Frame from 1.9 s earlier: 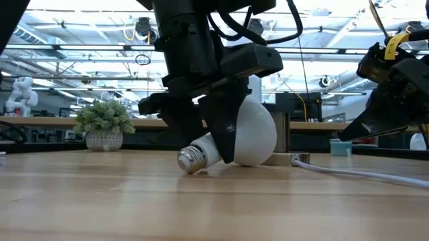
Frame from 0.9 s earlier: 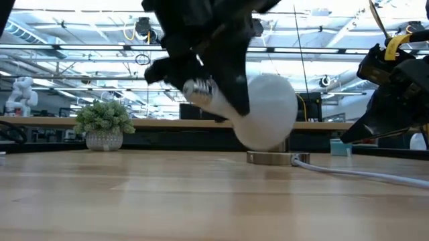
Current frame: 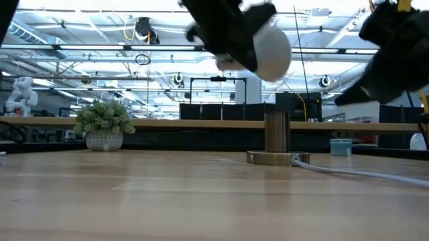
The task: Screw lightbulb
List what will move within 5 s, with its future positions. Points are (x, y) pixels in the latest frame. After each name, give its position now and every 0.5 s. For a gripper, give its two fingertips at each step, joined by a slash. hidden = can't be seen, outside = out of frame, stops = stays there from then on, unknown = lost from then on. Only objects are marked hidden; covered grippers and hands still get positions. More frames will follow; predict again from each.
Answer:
white light bulb: (260, 54) (300, 52) (306, 33) (309, 35) (300, 53) (292, 62) (287, 66) (284, 71) (300, 106) (362, 130) (405, 137)
robot's left gripper: (243, 68)/(254, 70) (292, 70)/(298, 61) (299, 55)/(304, 45) (300, 59)/(304, 49) (293, 75)/(299, 68) (289, 86)/(295, 80) (287, 91)/(293, 85) (285, 96)/(291, 91) (281, 104)/(289, 97) (280, 105)/(288, 99) (275, 98)/(283, 91)
robot's right gripper: (336, 102)/(336, 102) (322, 88)/(322, 88) (362, 87)/(362, 87) (329, 84)/(329, 84) (320, 70)/(320, 70) (316, 69)/(316, 69) (313, 64)/(313, 64) (312, 67)/(312, 67) (308, 59)/(308, 59) (308, 60)/(308, 60) (342, 57)/(342, 57)

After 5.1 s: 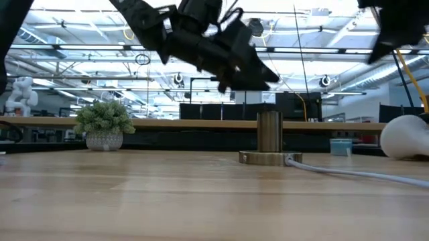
white light bulb: (412, 138) (408, 139) (402, 139) (394, 139) (383, 139) (354, 125) (309, 66) (285, 67) (266, 71) (261, 77) (262, 77)
robot's left gripper: (270, 88)/(279, 81) (230, 85)/(238, 77) (208, 113)/(217, 109) (206, 118)/(216, 114) (205, 119)/(214, 115) (204, 119)/(214, 115) (207, 118)/(216, 113) (215, 112)/(224, 105) (222, 105)/(231, 96) (230, 96)/(238, 85) (234, 90)/(241, 78)
robot's right gripper: (366, 63)/(366, 63) (419, 92)/(421, 92) (413, 111)/(419, 111) (417, 119)/(416, 118) (411, 166)/(397, 161) (369, 158)/(368, 156) (291, 73)/(295, 78) (261, 88)/(264, 92) (254, 105)/(257, 107) stops

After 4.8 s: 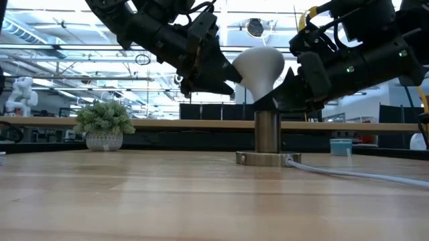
white light bulb: (261, 79) (263, 74) (265, 75) (265, 75) (265, 74) (264, 74) (265, 74) stops
robot's left gripper: (233, 92)/(241, 80) (236, 87)/(243, 74) (238, 84)/(244, 71) (233, 91)/(238, 79) (242, 115)/(245, 111) (242, 115)/(242, 115) (255, 94)/(255, 94) stops
robot's right gripper: (254, 107)/(258, 110) (255, 107)/(257, 108) (255, 108)/(258, 109) (255, 108)/(258, 109) (255, 107)/(258, 109) (255, 107)/(257, 109) (255, 107)/(257, 109) (254, 107)/(257, 109) (254, 107)/(257, 109) (255, 102)/(259, 105) (264, 98)/(266, 100)

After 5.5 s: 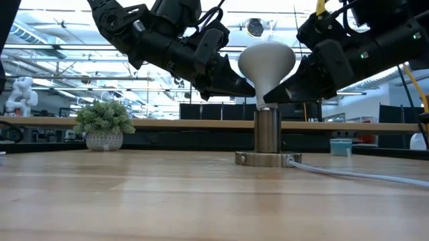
metal lamp base with cord: (267, 142) (266, 142) (264, 142) (262, 142) (259, 142) (257, 142) (257, 142) (257, 142) (257, 142) (255, 142) (253, 142)
robot's right gripper: (265, 99)/(267, 101) (275, 94)/(274, 97) (278, 91)/(277, 93) (279, 94)/(278, 95) (279, 94)/(278, 94) (275, 91)/(275, 91) (275, 91)/(275, 91) (274, 88)/(274, 88) (274, 86)/(274, 86) (275, 86)/(275, 86) (271, 78)/(271, 78)

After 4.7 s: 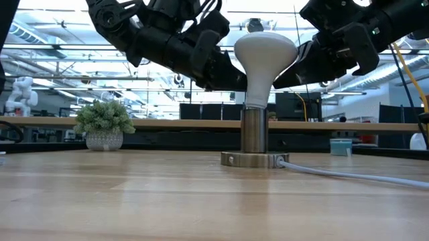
white light bulb: (263, 68) (280, 76) (365, 110) (355, 114) (376, 117) (397, 119) (396, 121) (384, 126) (384, 127) (383, 127) (354, 131)
robot's left gripper: (258, 88)/(258, 88) (258, 88)/(258, 88) (254, 93)/(254, 93) (250, 100)/(250, 100) (232, 93)/(232, 93) (209, 91)/(209, 90) (186, 75)/(186, 75) (148, 76)/(148, 76) (142, 76)/(142, 76) stops
robot's right gripper: (274, 85)/(274, 85) (272, 81)/(272, 81) (277, 83)/(277, 83) (303, 82)/(303, 82) (338, 76)/(338, 76) (425, 15)/(425, 15) outside (382, 121)/(382, 121) outside outside (366, 138)/(414, 150)

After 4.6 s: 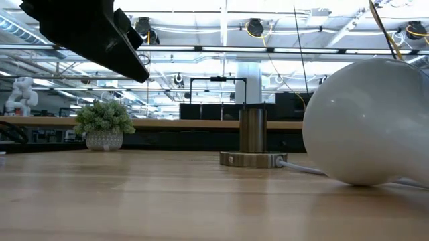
white light bulb: (382, 127) (346, 132) (311, 137) (288, 120) (284, 68) (287, 30) (313, 48) (273, 31) (227, 27) (244, 33) (262, 40)
robot's left gripper: (142, 76)/(142, 76) (143, 76)/(142, 76) (142, 76)/(142, 76) (147, 78)/(147, 78) (169, 85)/(169, 85) (164, 78)/(164, 78) (195, 79)/(195, 79) (204, 86)/(204, 86) (186, 88)/(186, 88) (187, 91)/(187, 91) (199, 99)/(199, 99)
robot's right gripper: outside (346, 141)/(393, 150) (297, 149)/(332, 148) (292, 137)/(308, 135) (258, 14)/(273, 21) (275, 38)/(287, 44) (303, 63)/(312, 66) (255, 39)/(266, 42) (189, 36)/(198, 41) (234, 43)/(237, 50) (279, 42)/(274, 52)

